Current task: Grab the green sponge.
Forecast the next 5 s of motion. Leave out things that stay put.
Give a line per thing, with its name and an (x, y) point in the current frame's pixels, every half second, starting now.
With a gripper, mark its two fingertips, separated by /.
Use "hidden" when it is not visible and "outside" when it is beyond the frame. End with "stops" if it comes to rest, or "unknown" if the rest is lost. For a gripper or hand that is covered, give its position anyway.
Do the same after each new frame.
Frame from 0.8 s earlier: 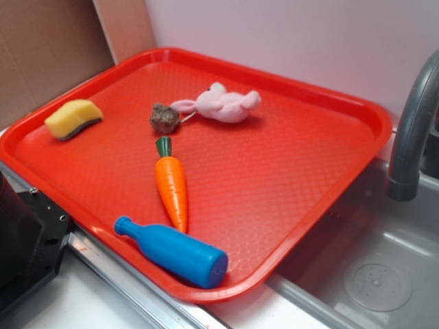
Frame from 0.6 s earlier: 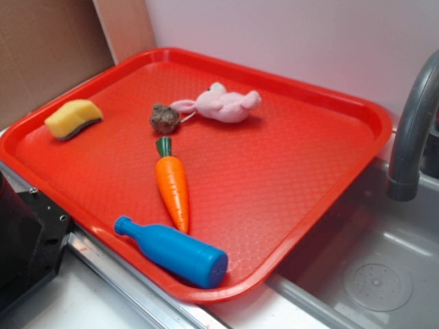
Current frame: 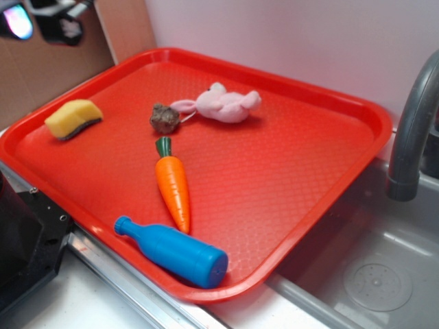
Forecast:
yellow and green sponge: (73, 119) (78, 116) (100, 98) (122, 81) (193, 78) (192, 74) (191, 73) (191, 73) (191, 73) (191, 73) (173, 63)
black robot gripper: (21, 37)/(56, 43) (33, 92)/(75, 90) (55, 92)/(89, 92) (77, 91)/(102, 94) (91, 64)/(110, 68) outside (98, 23)/(123, 36) (101, 26)/(128, 43) (128, 35)/(152, 55) (170, 59)/(188, 79) (159, 60)/(175, 78)

